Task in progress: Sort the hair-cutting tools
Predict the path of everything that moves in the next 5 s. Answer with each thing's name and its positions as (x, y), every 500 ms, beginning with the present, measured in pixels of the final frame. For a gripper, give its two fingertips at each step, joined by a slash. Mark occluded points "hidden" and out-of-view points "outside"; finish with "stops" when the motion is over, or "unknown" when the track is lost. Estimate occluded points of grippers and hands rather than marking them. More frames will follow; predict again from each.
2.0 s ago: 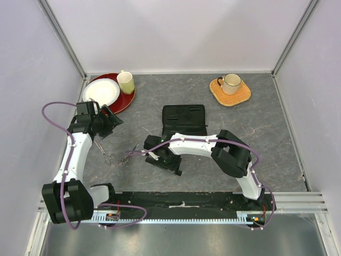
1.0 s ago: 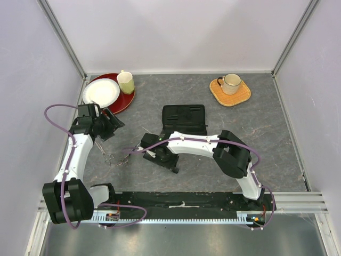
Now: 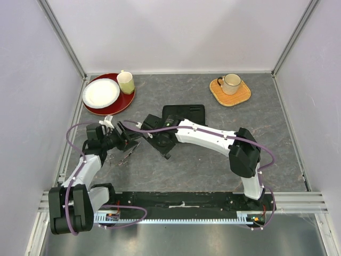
black comb: (155, 145) (151, 142) (148, 133) (141, 104) (139, 82) (139, 74) (137, 71) (132, 68) (130, 69) (129, 70) (144, 81)
robot's left gripper: (137, 142)/(142, 134) (148, 137)/(149, 137) (147, 127)/(147, 127) (142, 97)/(142, 97) (137, 71)/(137, 71) (139, 67)/(139, 67) (135, 63)/(135, 63) (130, 60)/(130, 60) (128, 63)/(128, 63) (128, 64)/(128, 64) (127, 73)/(130, 63)
robot's right gripper: (163, 154)/(166, 152) (157, 155)/(161, 152) (150, 145)/(165, 136) (159, 112)/(178, 110) (156, 98)/(171, 98) (149, 94)/(157, 95) (148, 93)/(154, 95) (150, 88)/(158, 90) (144, 79)/(152, 82) (145, 78)/(147, 79) (147, 79)/(147, 79)

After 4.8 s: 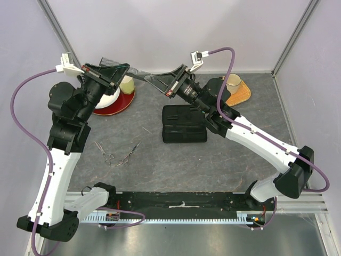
black comb: (129, 71) (164, 93) (190, 112) (192, 120) (193, 127) (193, 133) (192, 136) (187, 137) (184, 137) stops
robot's left gripper: (128, 65)/(128, 64) (130, 90)/(136, 80) (151, 121)/(159, 113) (161, 137)/(167, 133) (161, 143)/(166, 140) stops
robot's right gripper: (145, 78)/(145, 78) (161, 89)/(161, 89) (201, 116)/(201, 116) (210, 130)/(210, 130) (213, 134)/(213, 134) (211, 131)/(211, 131) (209, 136)/(209, 136) (199, 138)/(199, 138) (191, 137)/(191, 137) (186, 133)/(194, 137) (194, 133)/(204, 137)

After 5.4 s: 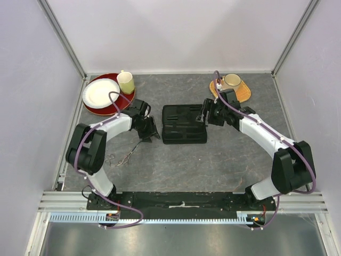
silver scissors: (128, 155) (128, 155) (132, 154) (138, 154) (138, 154) (139, 154) (144, 147) (148, 138) (151, 132) (152, 127) (156, 124)
robot's left gripper: (152, 141)/(159, 138) (124, 147)/(139, 143) (130, 152)/(138, 150) (137, 150)/(138, 150) (138, 151)/(140, 150) (139, 150)/(139, 150) (143, 140)/(143, 140) (150, 125)/(150, 125) (151, 123)/(151, 123) (147, 115)/(158, 111) (152, 104)/(159, 107)
robot's right gripper: (197, 120)/(208, 122) (184, 128)/(196, 128) (185, 129)/(196, 129) (186, 130)/(197, 130) (186, 131)/(197, 131) (186, 131)/(197, 131) (172, 137)/(183, 134) (150, 142)/(160, 138) (150, 136)/(150, 136) (151, 133)/(151, 133) (155, 134)/(155, 134)

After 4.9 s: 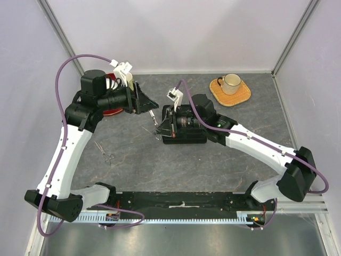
silver scissors: (155, 123) (157, 120) (158, 114) (161, 96) (165, 85) (172, 88) (185, 98) (198, 108) (206, 115) (208, 116) (204, 113)
robot's left gripper: (149, 103)/(158, 105) (156, 108)/(157, 111) (157, 108)/(157, 108) (156, 80)/(156, 80) (154, 68)/(154, 68) (155, 67)/(155, 67) (154, 87)/(158, 77) (158, 118)/(163, 112) (161, 116)/(169, 110) (162, 115)/(168, 111) (164, 114)/(167, 112)
robot's right gripper: (154, 132)/(154, 132) (155, 136)/(155, 136) (152, 137)/(157, 127) (156, 110)/(166, 105) (164, 92)/(168, 92) (170, 87)/(170, 87) (181, 93)/(181, 93) (203, 109)/(203, 109) (211, 118)/(211, 118) (211, 116)/(211, 116) (210, 113)/(210, 113)

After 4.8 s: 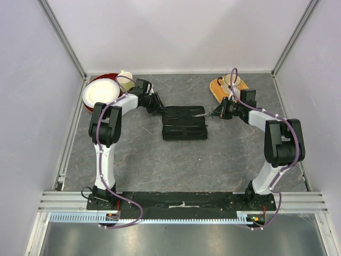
black comb: (184, 134) (185, 133) (185, 132) (185, 132) (185, 132) (185, 132) (181, 132) (185, 136) (188, 139) stops
silver scissors: (206, 114) (203, 112) (209, 113) (207, 115) (205, 116) (204, 118) (196, 120) (200, 124) (204, 127) stops
black tool case: (184, 123) (185, 123) (186, 123) (186, 123) (186, 123) (185, 123) (183, 125) (187, 128) (191, 131) stops
robot's left gripper: (164, 114)/(167, 112) (165, 114)/(167, 113) (166, 114)/(167, 113) (166, 114)/(167, 113) (166, 114)/(167, 113) (166, 114)/(167, 113) (166, 114)/(167, 113) (167, 117)/(169, 116) (166, 121)/(170, 119) (170, 125)/(175, 122) (169, 120)/(174, 119)
robot's right gripper: (210, 115)/(210, 115) (208, 112)/(208, 112) (214, 113)/(214, 113) (213, 116)/(213, 116) (208, 118)/(208, 118) (206, 118)/(206, 118) (202, 121)/(202, 121) (201, 124)/(208, 127) (207, 129)/(217, 133) (211, 130)/(222, 134) (214, 122)/(221, 124)

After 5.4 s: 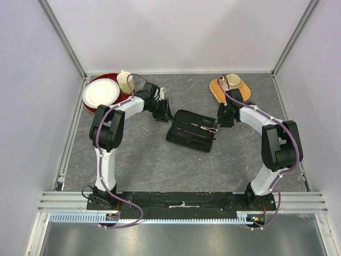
silver scissors: (205, 128) (205, 128) (204, 128) (203, 128) (201, 127) (198, 127) (194, 126) stops
robot's left gripper: (169, 121)/(174, 120) (169, 122)/(174, 121) (169, 123)/(174, 121) (171, 125)/(175, 123) (171, 125)/(174, 124) (171, 125)/(174, 124) (171, 125)/(174, 124) (168, 123)/(175, 121) (139, 114)/(147, 109) (107, 141)/(115, 133) (99, 155)/(106, 146)
robot's right gripper: (215, 124)/(221, 126) (217, 128)/(221, 129) (218, 128)/(218, 128) (216, 128)/(216, 128) (215, 126)/(215, 126) (210, 125)/(210, 125) (203, 124)/(203, 124) (197, 122)/(204, 123) (191, 109)/(201, 110) (190, 122)/(198, 123) (190, 125)/(198, 126)

